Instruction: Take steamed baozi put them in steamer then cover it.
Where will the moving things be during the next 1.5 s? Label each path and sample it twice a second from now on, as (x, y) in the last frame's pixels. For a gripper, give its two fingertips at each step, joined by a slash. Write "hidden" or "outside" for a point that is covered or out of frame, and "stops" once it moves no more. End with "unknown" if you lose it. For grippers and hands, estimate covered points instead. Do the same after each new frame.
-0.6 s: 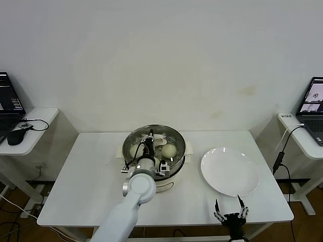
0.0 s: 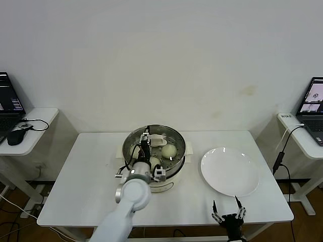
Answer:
robot's left gripper: (149, 126)/(150, 134) (138, 135)/(144, 150) (97, 161)/(119, 171) (75, 193)/(99, 194)

